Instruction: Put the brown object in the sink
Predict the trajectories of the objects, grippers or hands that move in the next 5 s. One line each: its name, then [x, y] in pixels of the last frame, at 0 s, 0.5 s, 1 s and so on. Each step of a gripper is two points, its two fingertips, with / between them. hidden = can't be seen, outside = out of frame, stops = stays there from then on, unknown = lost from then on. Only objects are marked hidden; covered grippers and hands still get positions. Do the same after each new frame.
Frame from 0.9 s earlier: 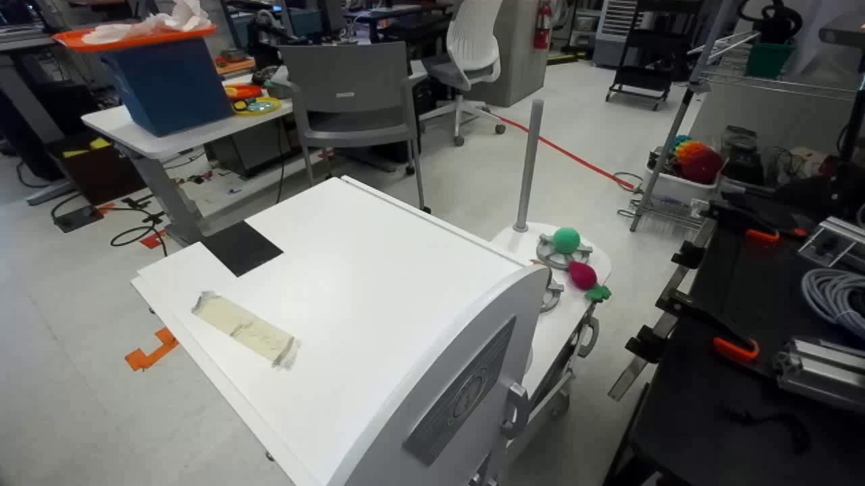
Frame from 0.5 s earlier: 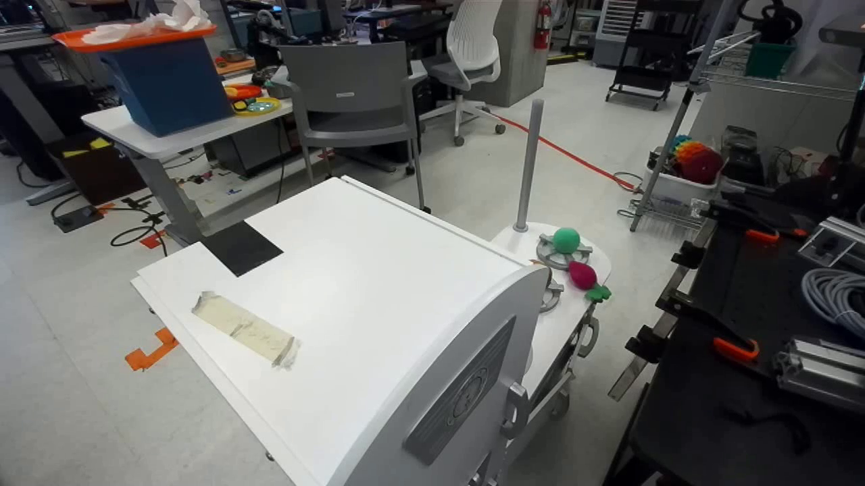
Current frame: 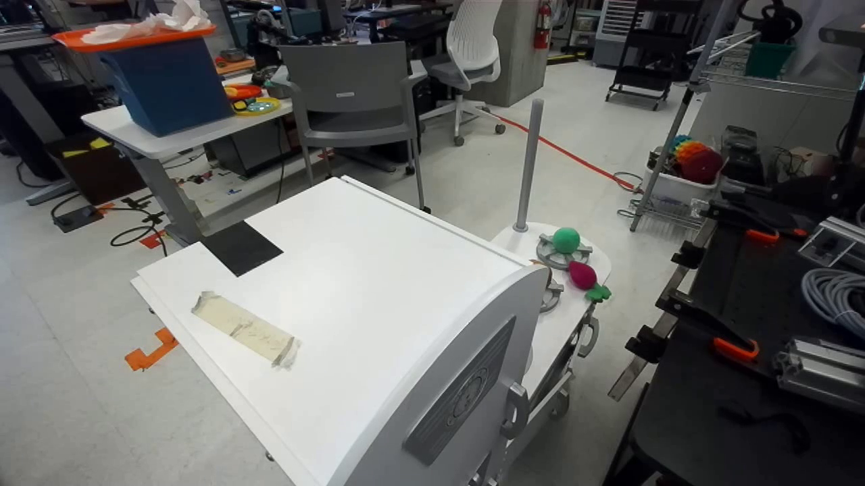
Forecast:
gripper: outside [666, 60]/[646, 83] [592, 154]/[576, 177] [561, 207]/[545, 230] [557, 242]/[540, 266] [564, 255]/[546, 279] [553, 269]/[539, 290] [543, 277]/[538, 286] [536, 299]/[535, 308] [521, 319]/[521, 329] [507, 324]/[509, 334]

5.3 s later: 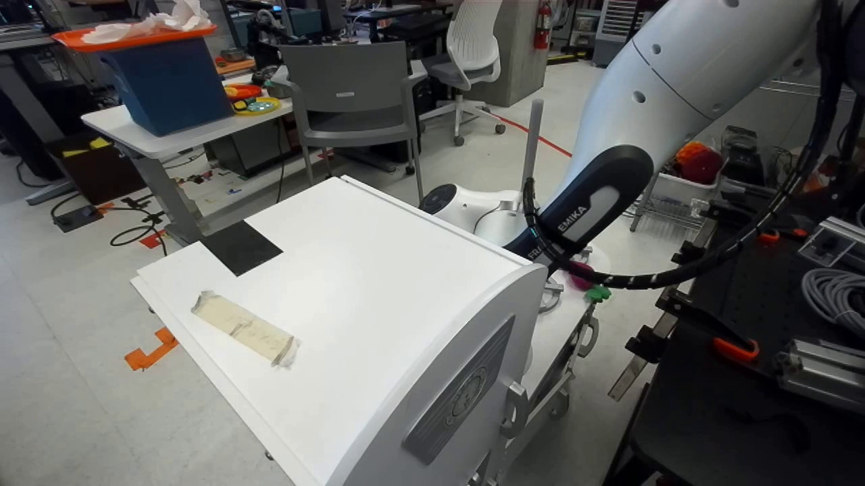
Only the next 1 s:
gripper: [503, 323]/[505, 336] [500, 310]/[505, 341] [509, 300]/[514, 332]

